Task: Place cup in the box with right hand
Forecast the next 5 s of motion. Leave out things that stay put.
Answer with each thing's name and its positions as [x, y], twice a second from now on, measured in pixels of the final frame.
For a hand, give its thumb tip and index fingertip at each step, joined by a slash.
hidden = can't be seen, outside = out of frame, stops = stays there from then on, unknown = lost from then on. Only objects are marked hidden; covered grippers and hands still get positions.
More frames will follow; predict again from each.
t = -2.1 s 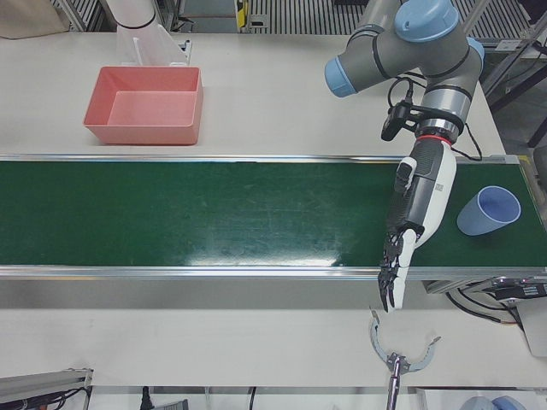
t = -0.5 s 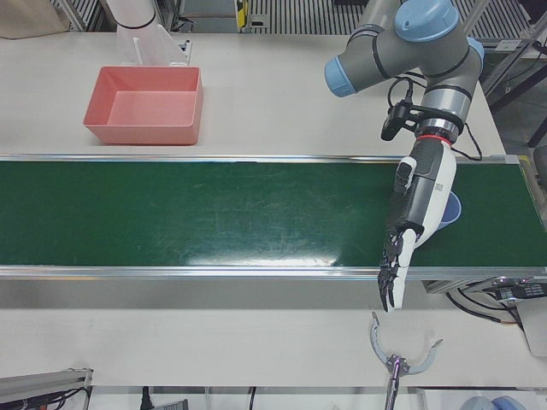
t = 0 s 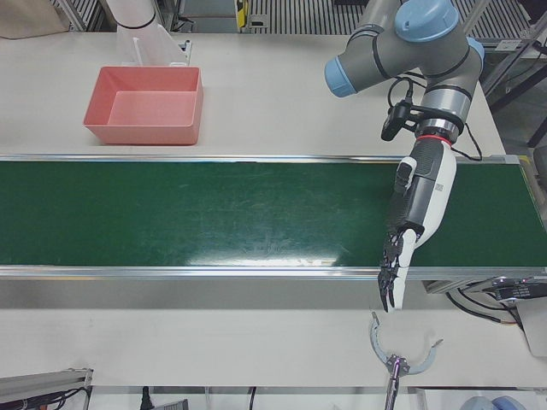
blue plastic cup: [416, 211] [398, 211] [381, 210] [363, 210] [346, 209] [328, 209] [309, 209] [290, 209] [272, 209] [253, 208] [234, 208]

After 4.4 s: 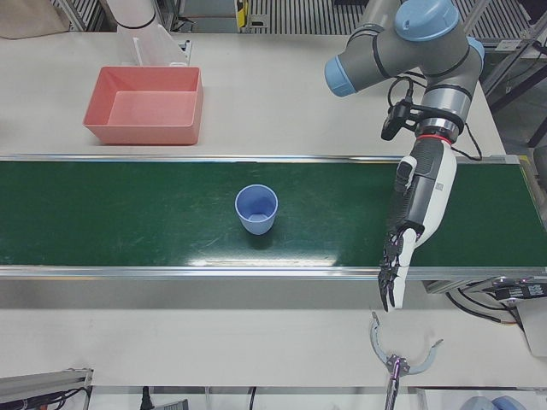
blue plastic cup: [256, 208] [237, 208] [218, 208] [199, 208] [180, 208] [163, 208] [145, 208] [127, 208] [108, 208] [90, 208] [72, 208]

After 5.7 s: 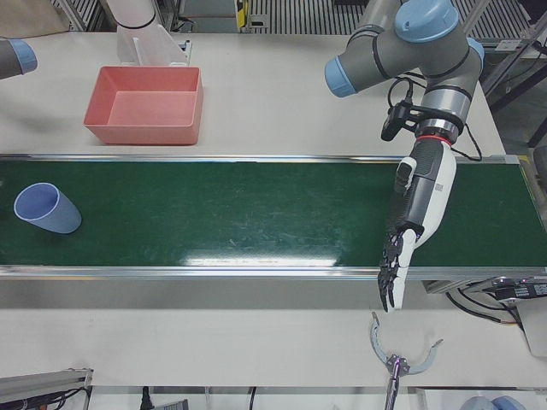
blue plastic cup: [47, 208] [30, 208] [14, 208] [4, 208] hidden hidden hidden hidden hidden hidden hidden

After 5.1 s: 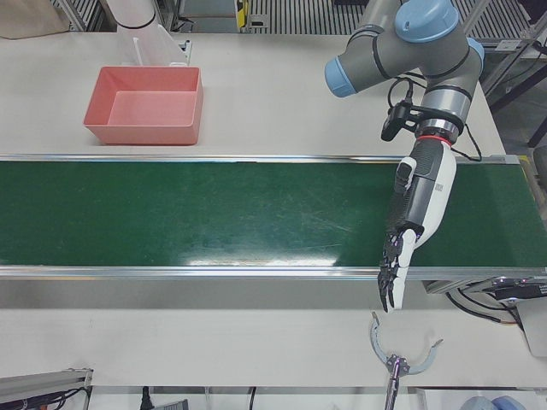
blue plastic cup: hidden hidden hidden hidden hidden hidden [89, 73] [111, 82] [117, 96] [124, 110] [126, 108]
left robot hand: outside outside outside outside outside outside [105, 59]/[115, 88] [120, 60]/[133, 95] [90, 41]/[109, 89] [60, 22]/[86, 83] outside

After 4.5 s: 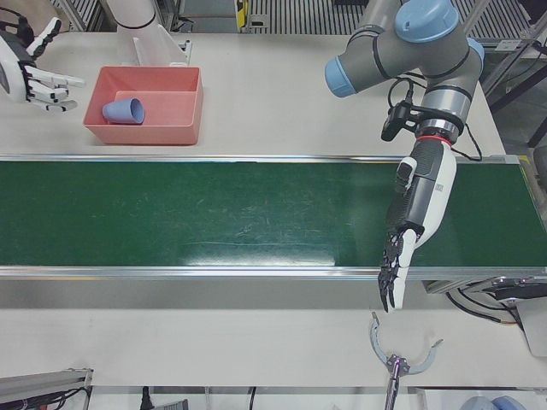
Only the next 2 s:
blue plastic cup: [124, 111] [126, 108] [127, 105] [129, 102] [131, 98]

